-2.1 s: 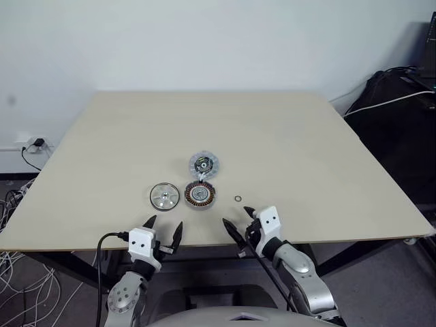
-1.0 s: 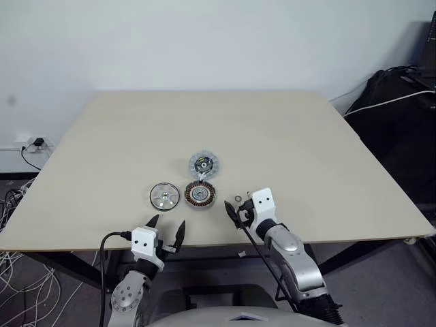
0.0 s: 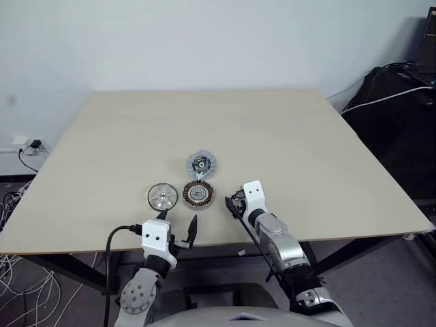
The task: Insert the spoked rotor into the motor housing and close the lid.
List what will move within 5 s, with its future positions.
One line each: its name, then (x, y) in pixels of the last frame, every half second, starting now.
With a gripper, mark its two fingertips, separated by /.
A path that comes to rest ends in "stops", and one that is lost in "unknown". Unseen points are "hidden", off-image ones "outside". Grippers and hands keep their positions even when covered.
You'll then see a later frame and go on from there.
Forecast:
left gripper: (167, 209)/(196, 215) (161, 210)/(189, 214) (154, 214)/(181, 219) (159, 218)/(183, 226) (167, 216)/(192, 228) (172, 214)/(198, 226) (172, 208)/(197, 220) (163, 211)/(188, 221) (151, 211)/(178, 219) (156, 216)/(182, 225) (168, 217)/(191, 230)
right gripper: (225, 197)/(242, 192) (230, 197)/(237, 195) (220, 193)/(224, 191) (202, 192)/(206, 190) (195, 193)/(198, 191) (192, 193)/(195, 191) (191, 193)/(194, 191) (185, 190)/(196, 184) (190, 185)/(194, 183) (196, 192)/(199, 190) (194, 192)/(197, 190)

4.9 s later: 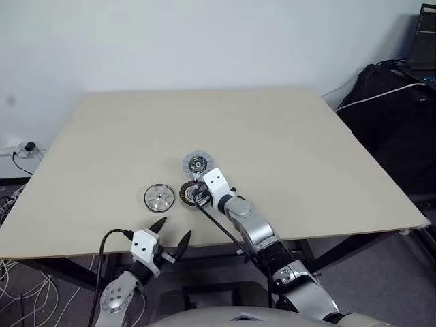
left gripper: (166, 217)/(191, 230) (163, 218)/(188, 229) (158, 219)/(184, 228) (160, 218)/(187, 226) (160, 218)/(186, 226) (164, 223)/(190, 232) (170, 219)/(199, 229) (169, 217)/(196, 226) (170, 217)/(197, 226) (157, 216)/(185, 220) (139, 213)/(164, 209)
right gripper: (194, 192)/(197, 190) (193, 193)/(196, 191) (192, 193)/(195, 191) (192, 192)/(195, 190) (189, 193)/(191, 191) (189, 192)/(192, 190) (190, 191)/(192, 189) (190, 190)/(193, 187) (190, 189)/(193, 187) (192, 183)/(195, 182) (199, 186)/(201, 185)

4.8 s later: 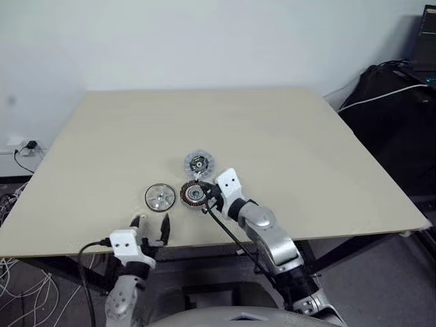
silver spoked rotor: (160, 198) (161, 197) (161, 197) (162, 196) (163, 195) (164, 193) (164, 192) (177, 190) (191, 188) (200, 187) (202, 188)
left gripper: (139, 216)/(167, 213) (140, 210)/(161, 202) (146, 206)/(162, 197) (153, 204)/(166, 194) (159, 201)/(166, 193) (160, 199)/(163, 195) (159, 197)/(161, 194) (171, 196)/(173, 193) (183, 194)/(185, 191) (191, 193)/(193, 190) (193, 194)/(196, 191)
right gripper: (198, 183)/(200, 181) (200, 192)/(202, 190) (201, 193)/(203, 191) (202, 193)/(204, 191) (203, 193)/(205, 191) (204, 192)/(205, 190) (205, 193)/(207, 192) (210, 203)/(212, 201) (215, 213)/(216, 211) (218, 219)/(219, 217) (219, 218)/(220, 216)

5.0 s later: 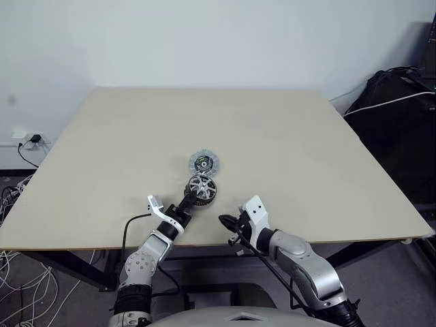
left gripper: (193, 194)/(196, 191) (191, 194)/(198, 183) (187, 195)/(193, 185) (181, 194)/(186, 186) (163, 192)/(187, 198) (167, 198)/(185, 203) (172, 203)/(182, 205) (177, 205)/(182, 205) (180, 205)/(183, 205) stops
right gripper: (219, 218)/(220, 216) (218, 217)/(219, 215) (217, 217)/(218, 215) (216, 217)/(217, 215) (211, 193)/(212, 191) (197, 184)/(199, 182) (195, 191)/(198, 189) (202, 192)/(204, 190) (205, 194)/(206, 190) stops

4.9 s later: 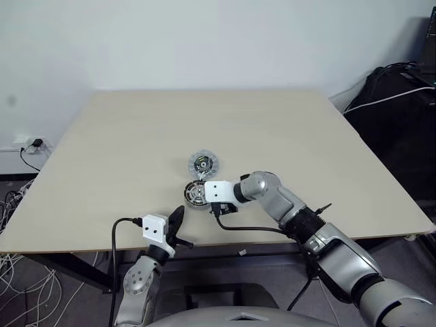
silver spoked rotor: (199, 193) (198, 193) (200, 192) (203, 190) (203, 189) (203, 189) (203, 189) (202, 189) (202, 188) (208, 186) (223, 185)
motor housing with copper coils: (199, 195) (198, 195) (201, 194) (203, 192) (203, 191) (203, 191) (203, 191) (202, 191) (202, 190) (208, 188) (221, 188)
round grey lid with circuit board: (203, 164) (203, 164) (210, 165) (220, 165) (222, 166) (222, 166) (222, 166) (220, 166) (221, 166) (228, 166) (243, 171)
right gripper: (207, 195)/(208, 191) (205, 198)/(206, 190) (205, 202)/(207, 185) (211, 202)/(215, 178) (218, 200)/(225, 177) (214, 201)/(218, 184) (202, 198)/(204, 188) (201, 199)/(203, 185) (203, 202)/(207, 178) (209, 201)/(213, 176) (223, 202)/(229, 176)

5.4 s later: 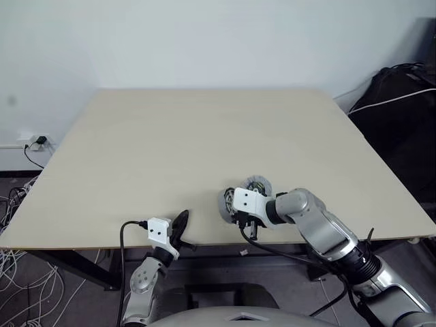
silver spoked rotor: (234, 202) (225, 202) (219, 198) (217, 196) (218, 197) (219, 197) (219, 197) (219, 197) (217, 197) hidden hidden
motor housing with copper coils: (232, 205) (223, 204) (219, 201) stops
round grey lid with circuit board: (256, 189) (255, 189) (248, 186) (248, 188) (248, 189) (249, 190) (248, 191) (240, 189) (228, 188) (224, 191) (220, 194)
right gripper: (232, 217)/(242, 192) (219, 215)/(232, 192) (205, 215)/(222, 188) (213, 209)/(230, 182) (238, 196)/(251, 175) (262, 184)/(272, 167) (264, 195)/(271, 180) (247, 196)/(252, 187) (232, 193)/(237, 187) (220, 195)/(229, 183) (208, 196)/(221, 179)

